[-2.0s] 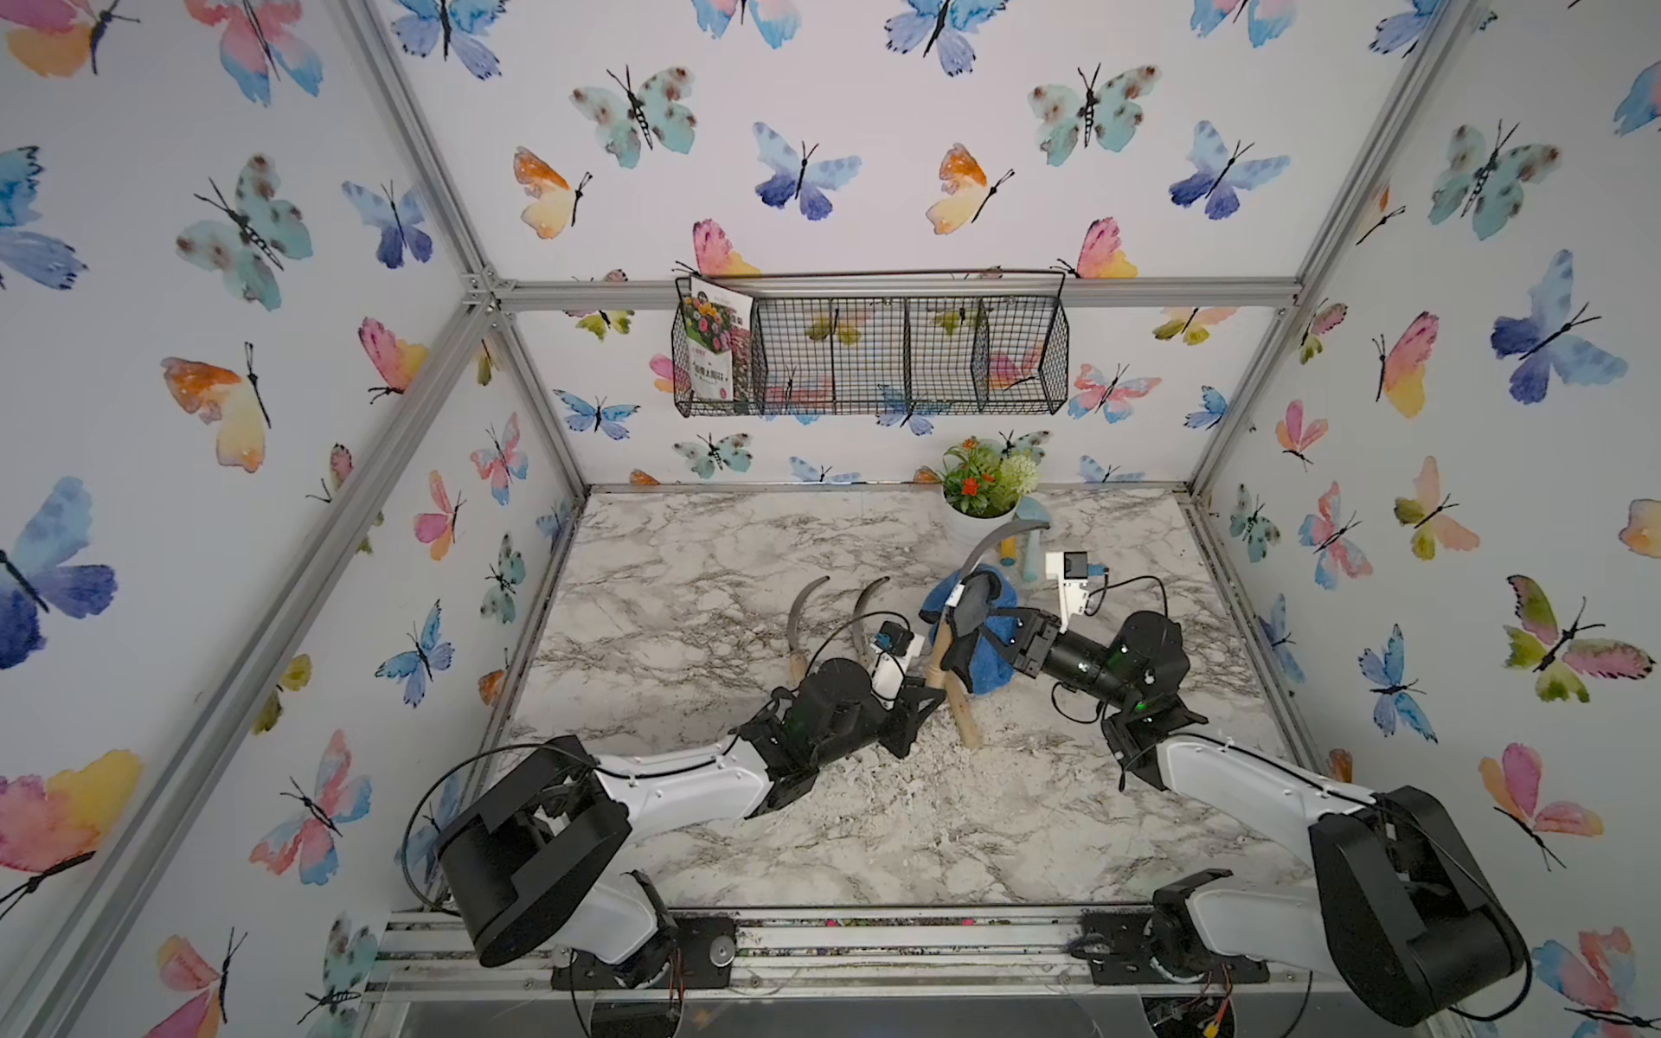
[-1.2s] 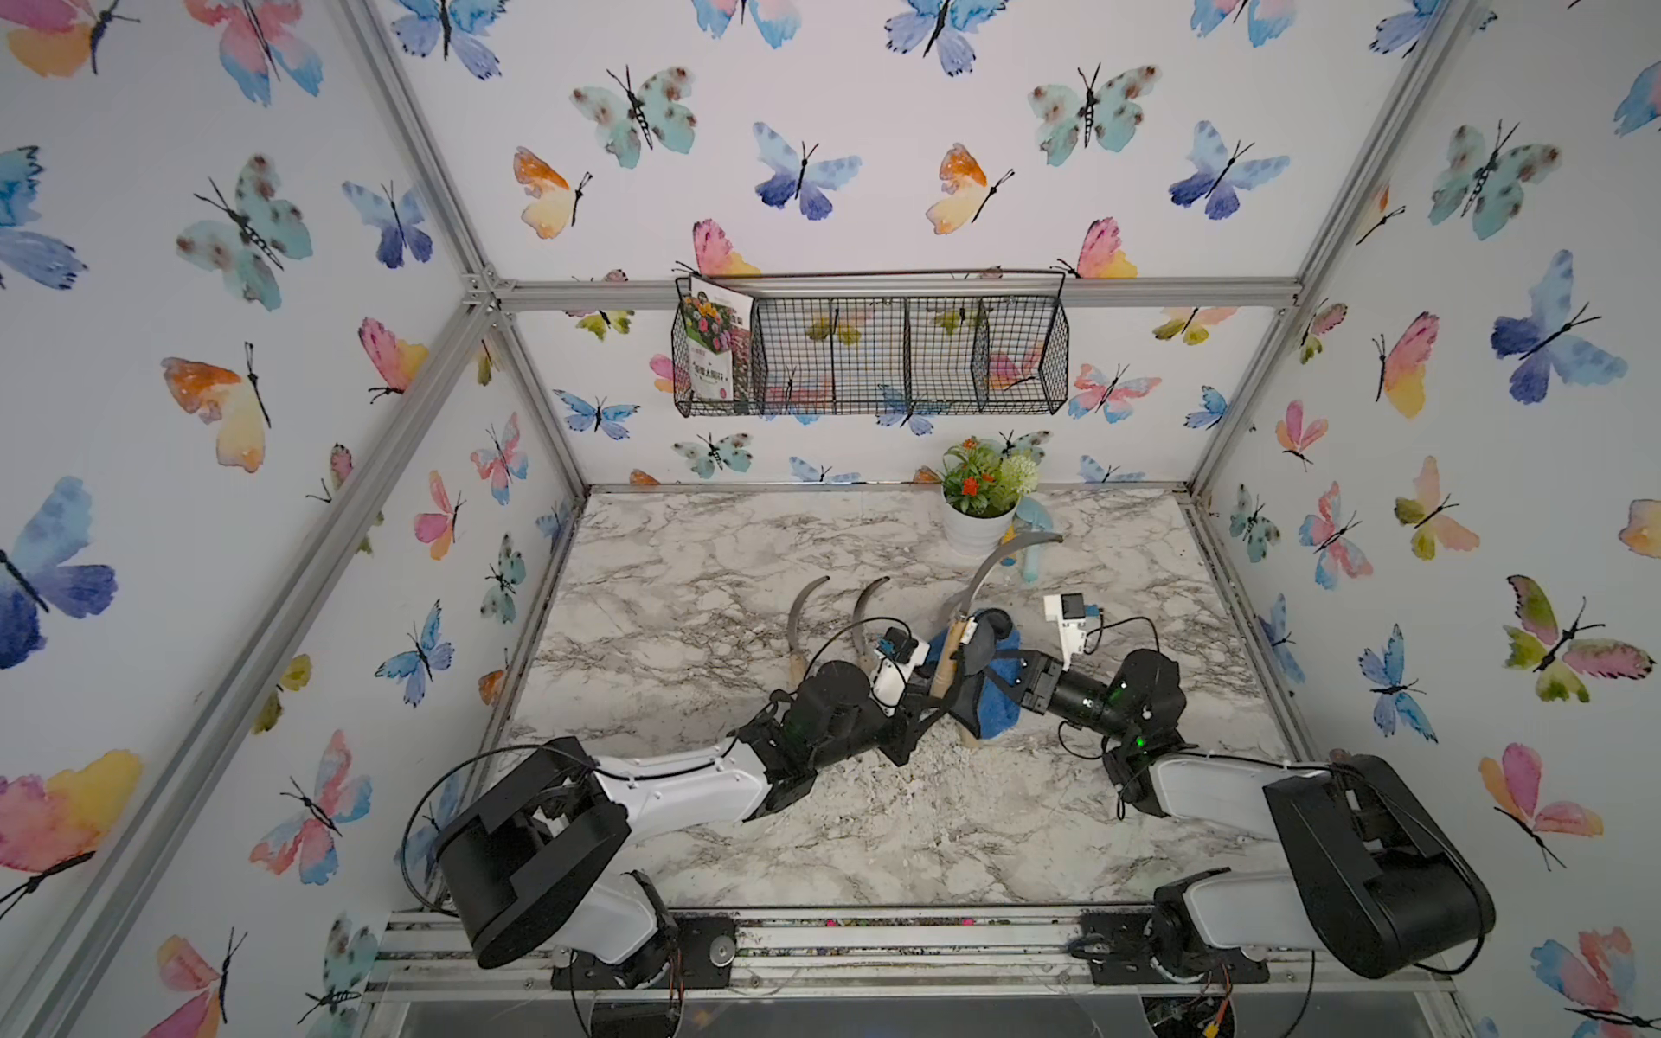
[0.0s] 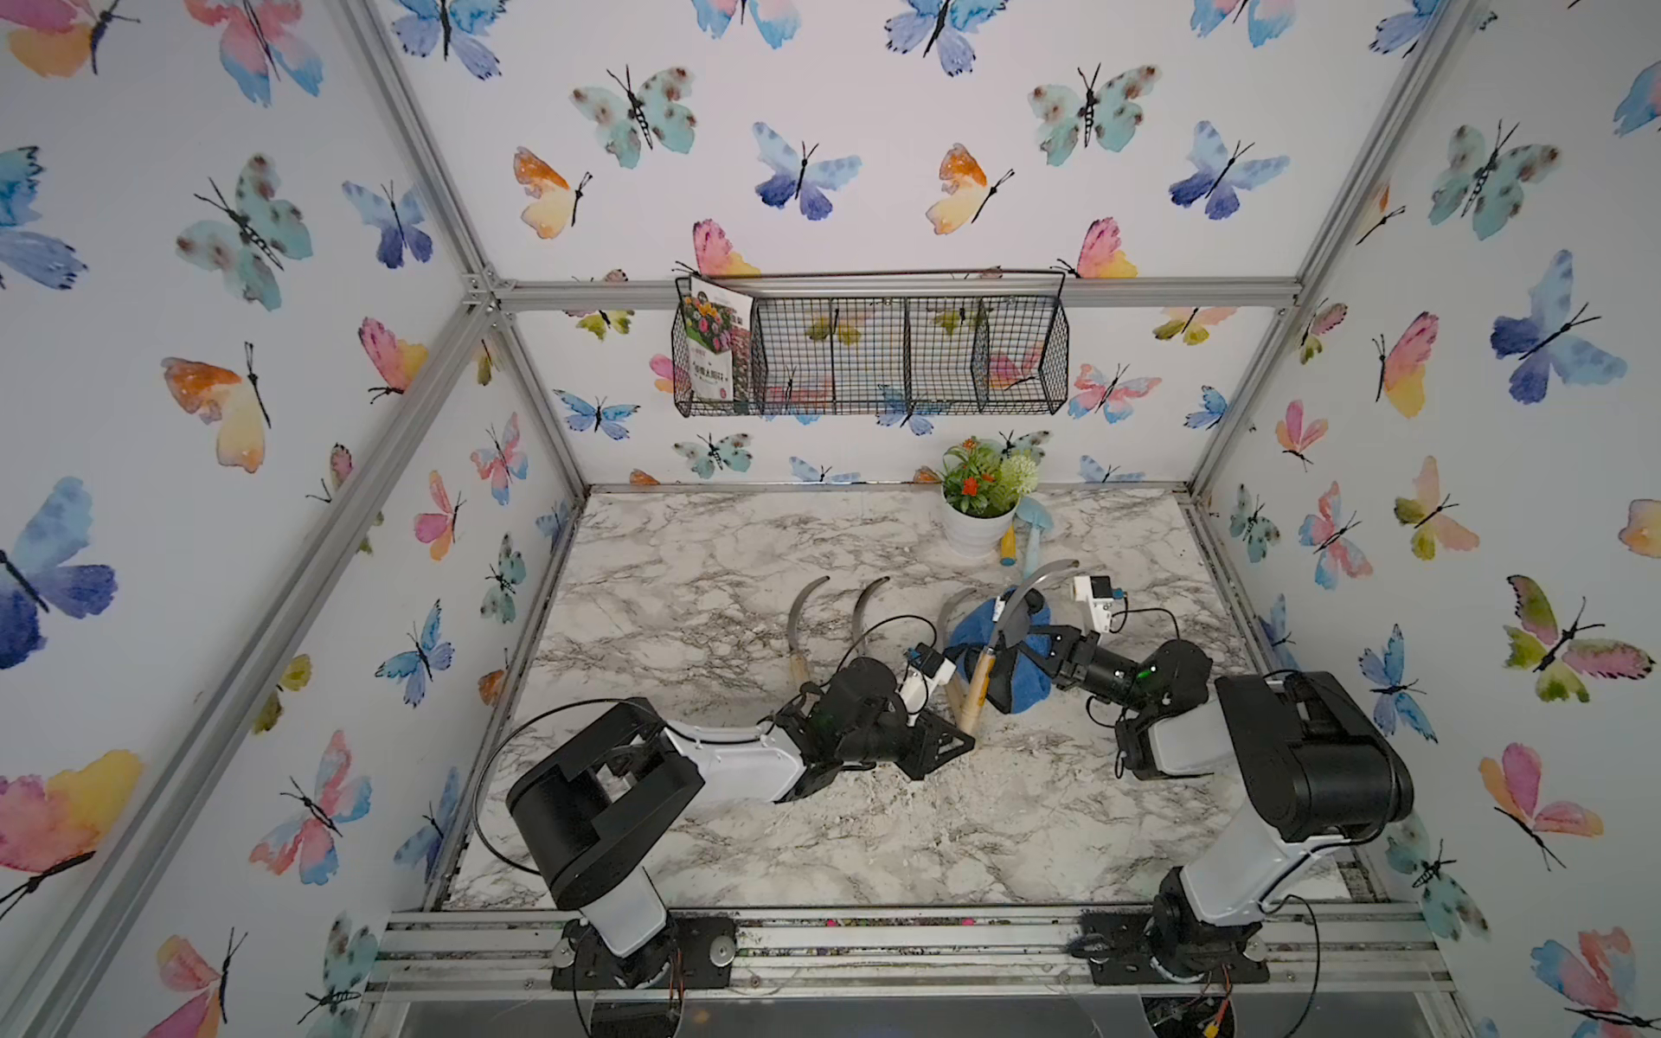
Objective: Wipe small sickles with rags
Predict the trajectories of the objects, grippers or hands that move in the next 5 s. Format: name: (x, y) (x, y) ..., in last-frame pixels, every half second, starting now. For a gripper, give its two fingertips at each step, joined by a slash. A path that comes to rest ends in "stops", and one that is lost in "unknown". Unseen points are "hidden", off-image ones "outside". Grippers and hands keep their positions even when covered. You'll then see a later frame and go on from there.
small sickle with wooden handle: (999, 636) (991, 623) (989, 620) (993, 624) (997, 628) (999, 633) (1000, 634) (1000, 631) (988, 630) (930, 605) (816, 581)
blue and grey rag: (1002, 651) (1002, 597) (1030, 555) (1021, 559) (1012, 563) (1007, 572) (997, 599) (1005, 588) (1062, 538) (1097, 576) (1099, 623)
robot's left gripper: (961, 734)/(969, 740) (961, 722)/(969, 727) (959, 713)/(967, 718) (954, 727)/(962, 733) (963, 735)/(969, 741) (966, 733)/(972, 739) (965, 733)/(972, 739) (965, 732)/(971, 738) (963, 730)/(970, 736) (916, 705)/(926, 709) (848, 674)/(859, 675)
robot's right gripper: (1004, 632)/(1003, 633) (1007, 575)/(1006, 576) (1036, 538)/(1035, 537) (999, 605)/(998, 606) (984, 611)/(984, 612) (1020, 535)/(1019, 534) (985, 608)/(984, 609) (1004, 557)/(1003, 557) (1053, 519)/(1052, 518) (1106, 547)/(1107, 546) (1096, 615)/(1098, 615)

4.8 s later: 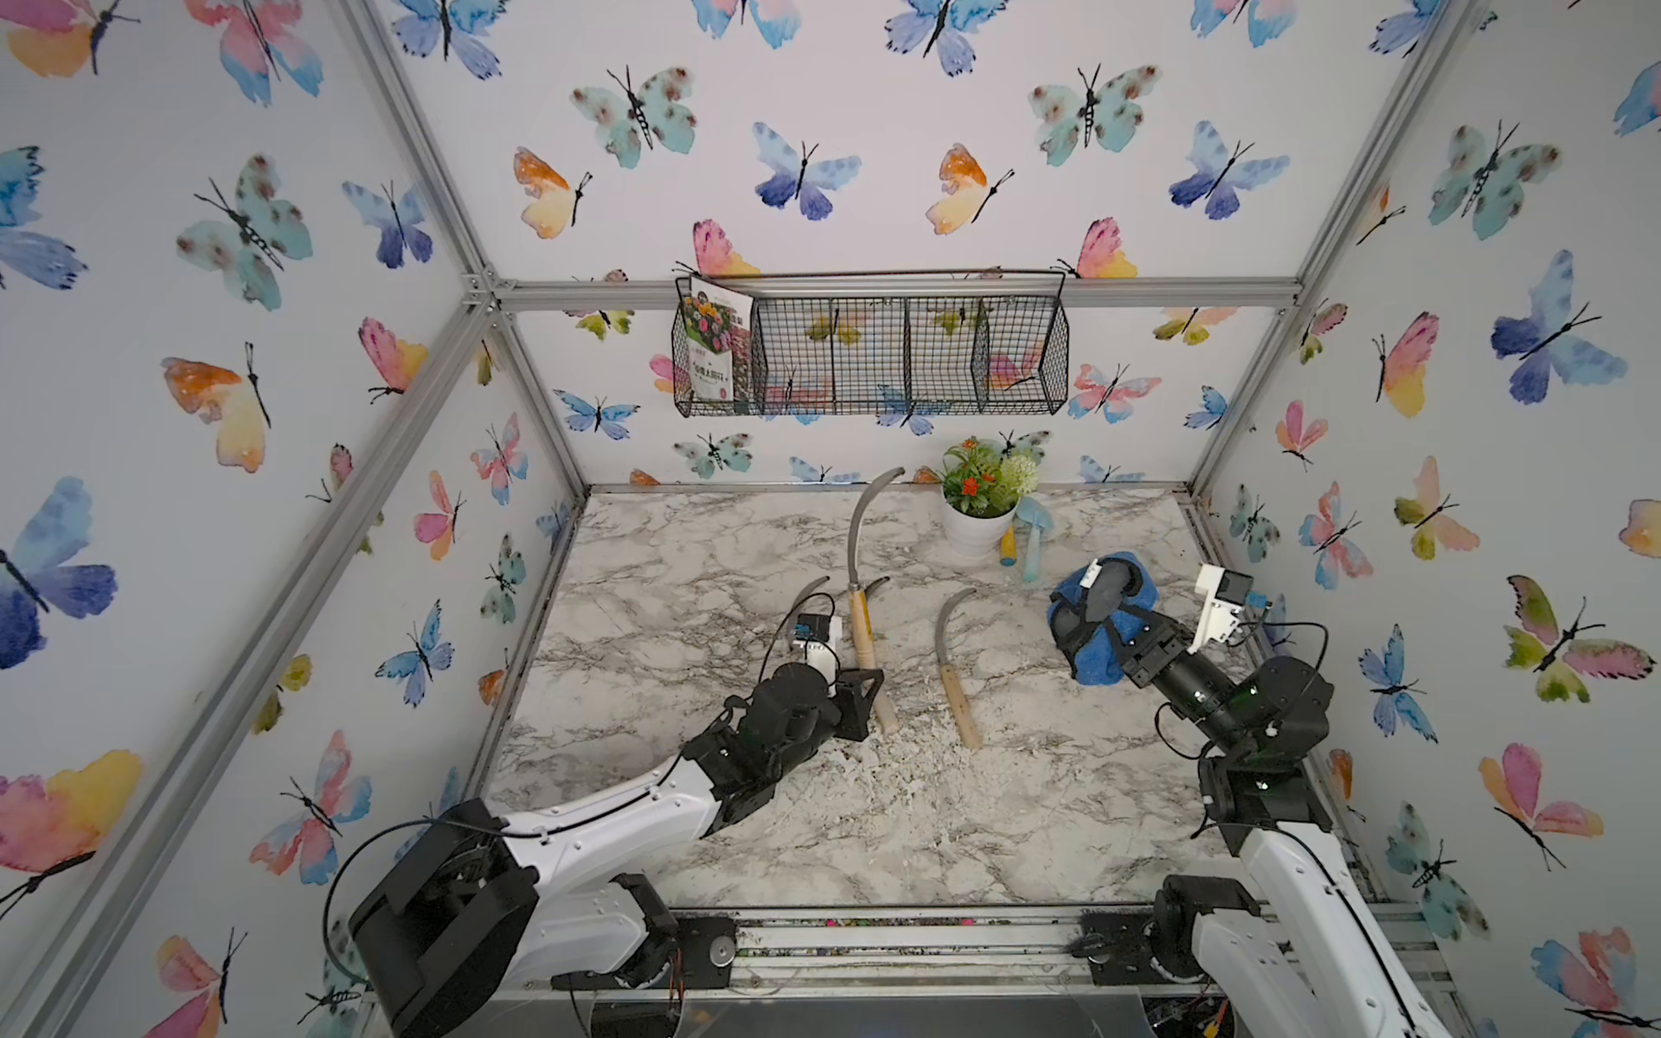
small sickle with wooden handle: (862, 571) (748, 597) (686, 610) (703, 606) (712, 613) stops
blue and grey rag: (1103, 618) (1092, 632) (1083, 643) (1078, 648) (1075, 653) (1075, 654) (1076, 654) (1083, 652) (1043, 641) stops
robot's left gripper: (866, 674)/(877, 675) (804, 690)/(816, 689) (709, 721)/(720, 715) (728, 700)/(738, 694) (726, 685)/(740, 677) (695, 705)/(749, 672) (667, 689)/(722, 651) (761, 724)/(828, 704) (793, 737)/(840, 721) (797, 728)/(819, 719) (779, 737)/(802, 728)
robot's right gripper: (1099, 598)/(1101, 598) (1087, 622)/(1090, 622) (1076, 623)/(1079, 623) (1073, 627)/(1076, 627) (1069, 636)/(1071, 636) (1068, 637)/(1071, 637) (1070, 636)/(1072, 636) (1078, 634)/(1080, 634) (1029, 626)/(1032, 627) stops

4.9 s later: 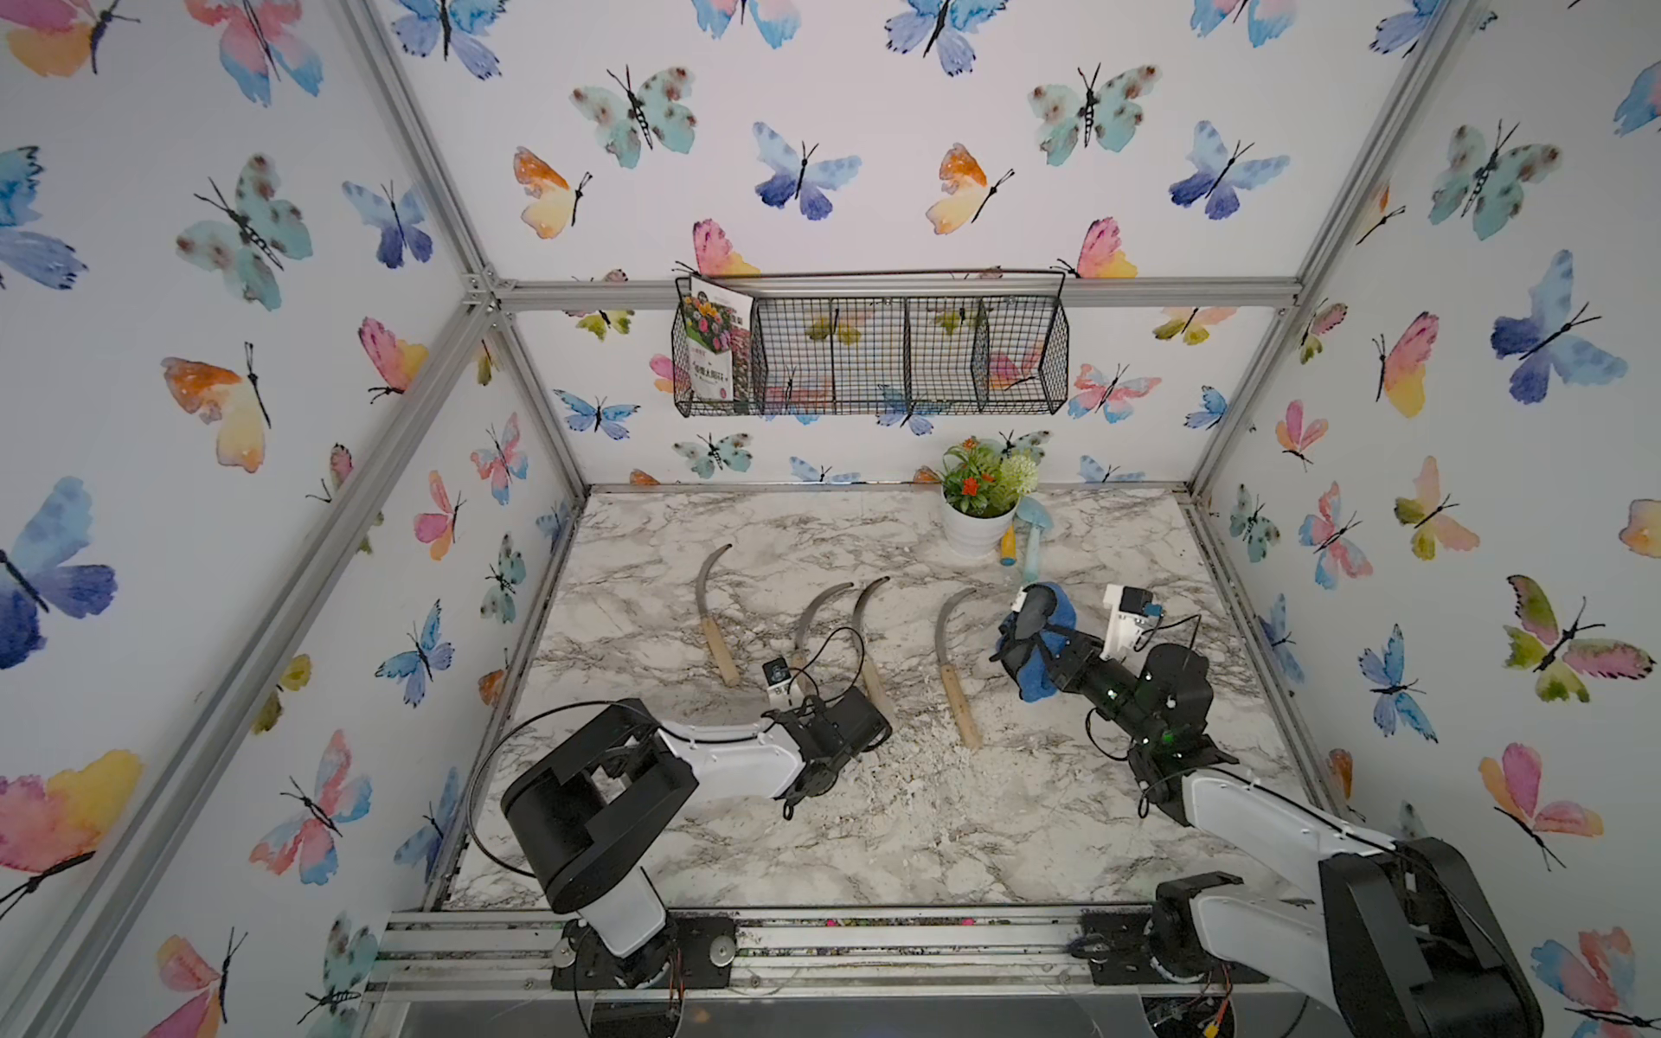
small sickle with wooden handle: (810, 654) (810, 654) (810, 654) (808, 654) (826, 628) (866, 597) (924, 638) (982, 679) (1012, 703) (997, 703) (981, 701)
blue and grey rag: (1035, 641) (1034, 643) (1030, 646) (1030, 646) (1044, 644) (1062, 644) (1051, 658) (1040, 672) (1020, 683) (988, 691) (966, 693)
robot's left gripper: (785, 733)/(806, 725) (778, 733)/(818, 724) (773, 732)/(809, 729) (790, 722)/(809, 720) (782, 718)/(795, 717) (834, 663)/(847, 667) (940, 684)/(950, 694) (954, 716)/(962, 729) (966, 701)/(974, 714) (957, 707)/(964, 720) (941, 704)/(949, 716)
robot's right gripper: (1030, 622)/(1034, 623) (1027, 625)/(1031, 625) (1024, 628)/(1028, 629) (1024, 629)/(1028, 629) (1025, 629)/(1029, 629) (1070, 632)/(1075, 632) (1051, 665)/(1054, 664) (1025, 657)/(1028, 657) (1023, 665)/(1028, 666) (958, 684)/(962, 684) (939, 682)/(943, 682)

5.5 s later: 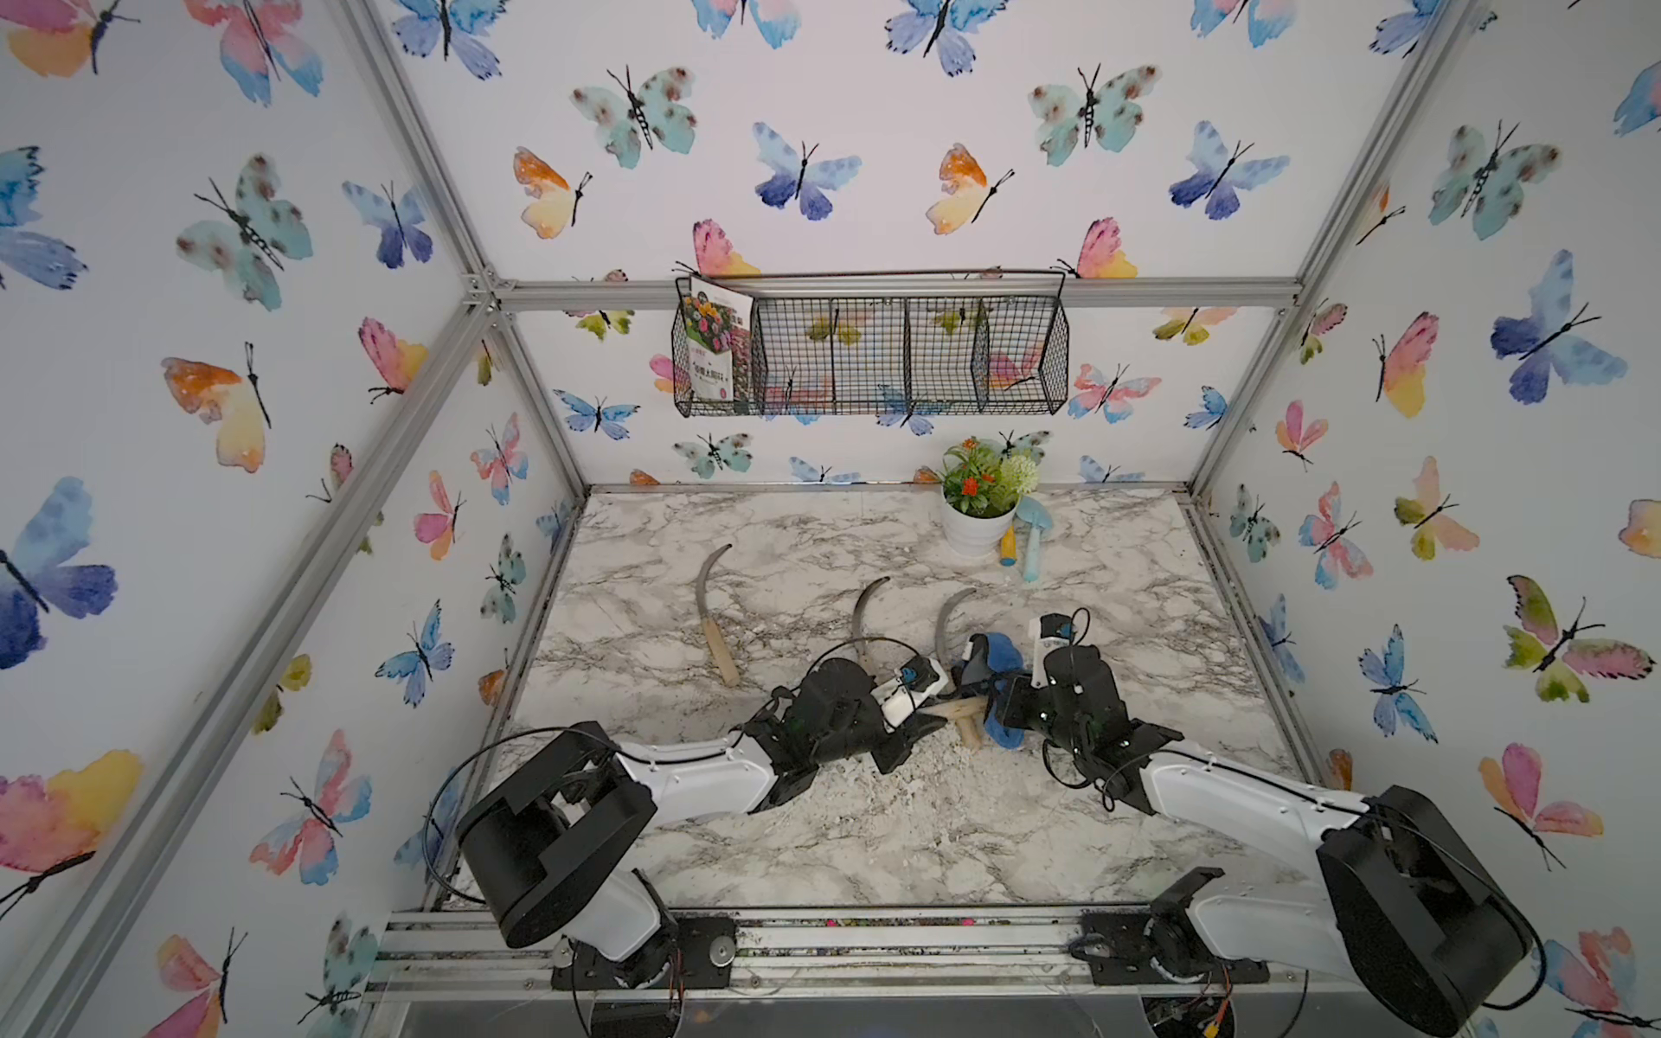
blue and grey rag: (991, 688) (957, 692) (975, 687) (966, 685) (952, 690) (982, 685) (1005, 676) (1103, 625) (1108, 672) (1084, 681) (1064, 674)
robot's right gripper: (987, 675)/(993, 676) (931, 684)/(936, 683) (949, 678)/(954, 678) (946, 676)/(951, 676) (928, 681)/(933, 681) (973, 675)/(977, 676) (984, 671)/(989, 671) (1102, 614)/(1107, 617) (1109, 660)/(1113, 664) (1089, 675)/(1092, 678) (1022, 644)/(1025, 646)

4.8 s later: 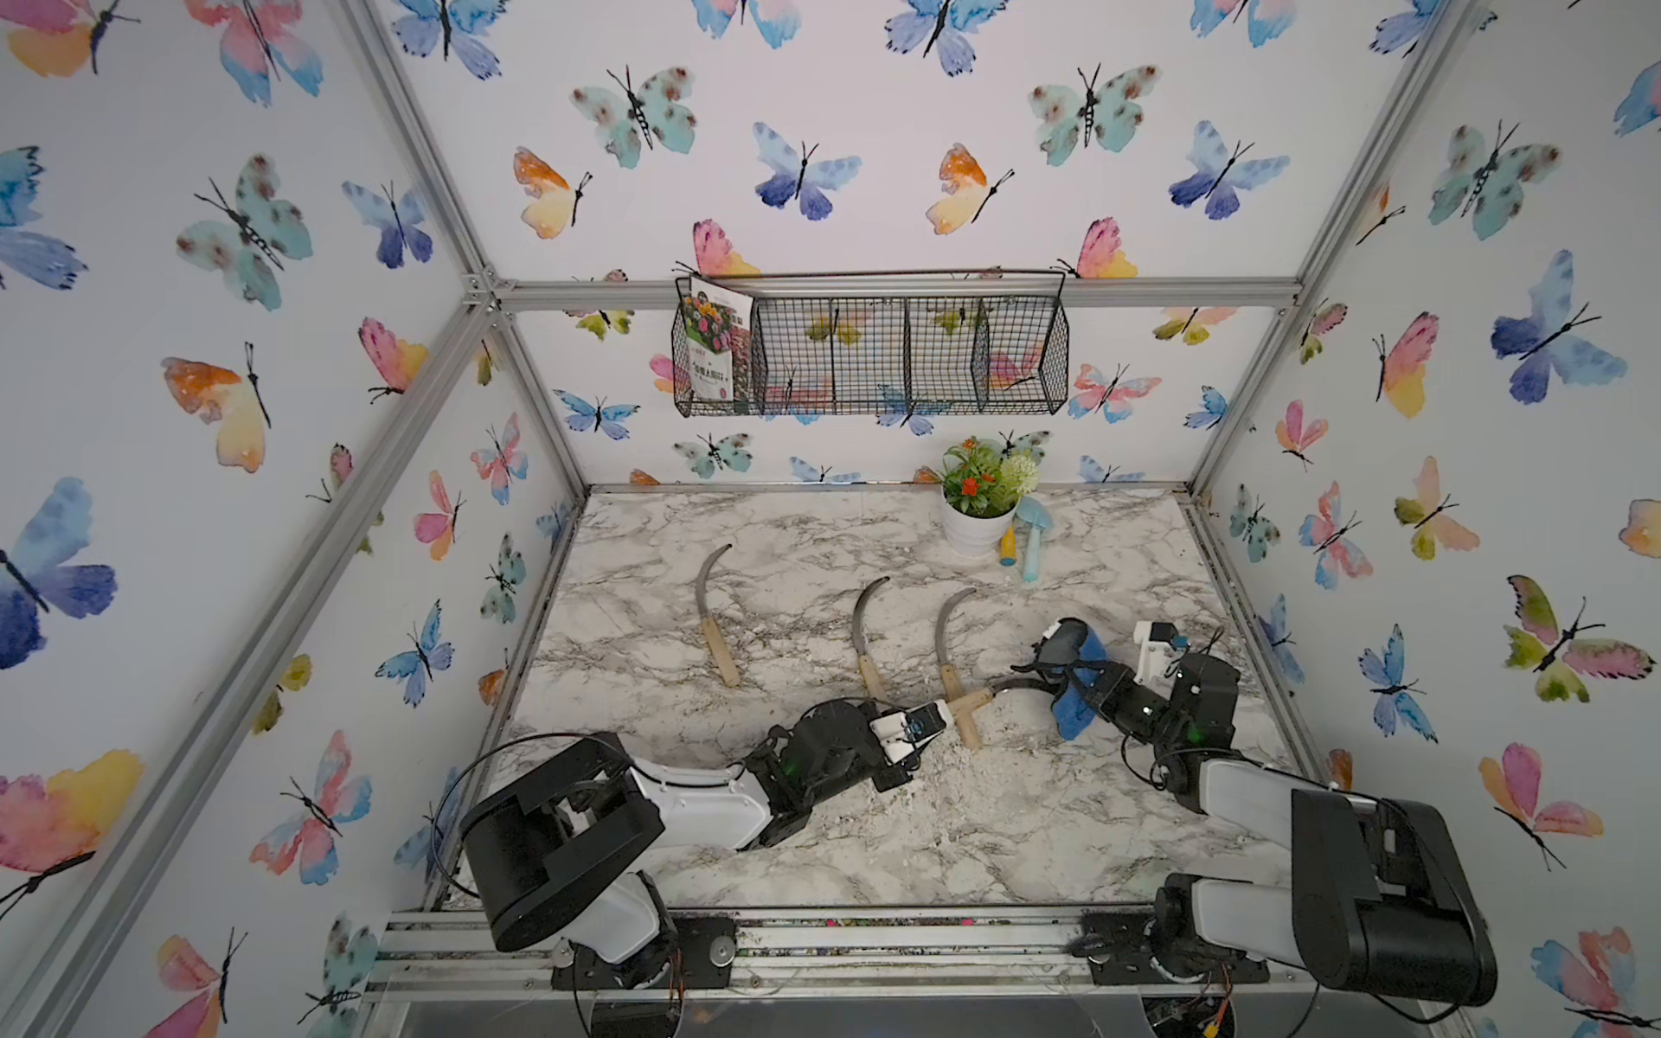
small sickle with wooden handle: (991, 695) (992, 697) (994, 698) (994, 698) (992, 695) (989, 692) (987, 693) (986, 692) (986, 693) (986, 690) (939, 644)
blue and grey rag: (1067, 675) (1059, 674) (1051, 673) (1048, 675) (1028, 673) (1022, 673) (1029, 674) (1019, 670) (1042, 677) (994, 667) (1007, 670)
robot's left gripper: (931, 712)/(938, 726) (931, 714)/(938, 728) (931, 713)/(937, 727) (931, 714)/(938, 728) (930, 711)/(937, 725) (929, 711)/(937, 725) (926, 710)/(933, 723) (926, 708)/(933, 722) (926, 709)/(934, 722) (923, 704)/(931, 718) (891, 662)/(902, 671)
robot's right gripper: (1064, 662)/(1066, 665) (979, 643)/(982, 644) (1005, 655)/(1009, 657) (1071, 676)/(1074, 679) (1001, 657)/(1005, 659) (1040, 664)/(1043, 667) (1047, 671)/(1051, 674) (983, 658)/(987, 660) (1061, 678)/(1065, 681) (989, 660)/(993, 661) (1013, 657)/(1017, 658)

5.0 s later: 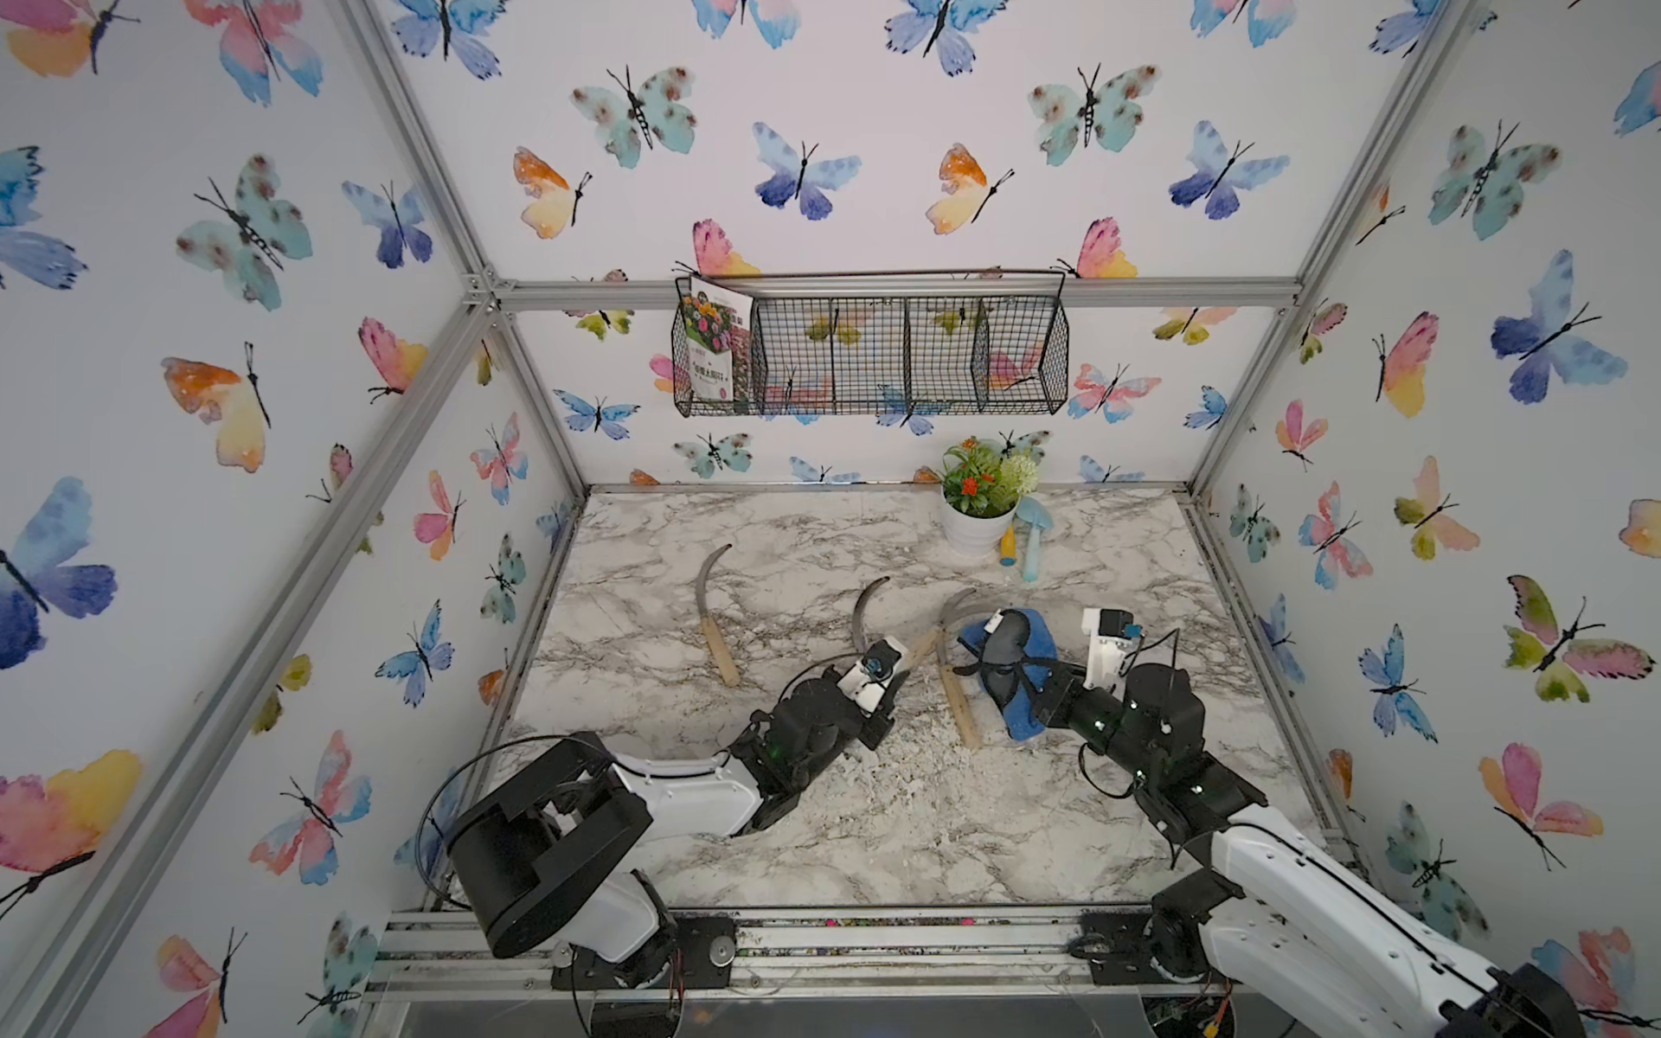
small sickle with wooden handle: (939, 644) (914, 623) (963, 633) (979, 610) (977, 594) (952, 589) (930, 615) (900, 630) (885, 618) stops
blue and grey rag: (1007, 670) (1010, 708) (952, 708) (949, 678) (945, 657) (939, 654) (938, 676) (901, 720) (890, 727) stops
robot's left gripper: (891, 662)/(902, 671) (850, 672)/(862, 678) (881, 670)/(892, 678) (915, 675)/(924, 685) (923, 675)/(933, 684) (928, 680)/(937, 689) (923, 690)/(932, 700) (883, 702)/(891, 713) (878, 686)/(888, 697) stops
robot's right gripper: (1013, 657)/(1018, 658) (1006, 697)/(1010, 698) (942, 695)/(947, 695) (940, 650)/(945, 650) (931, 640)/(936, 640) (919, 642)/(925, 641) (921, 652)/(927, 651) (877, 709)/(882, 707) (864, 710)/(869, 707) (847, 720)/(852, 717) (865, 720)/(870, 717)

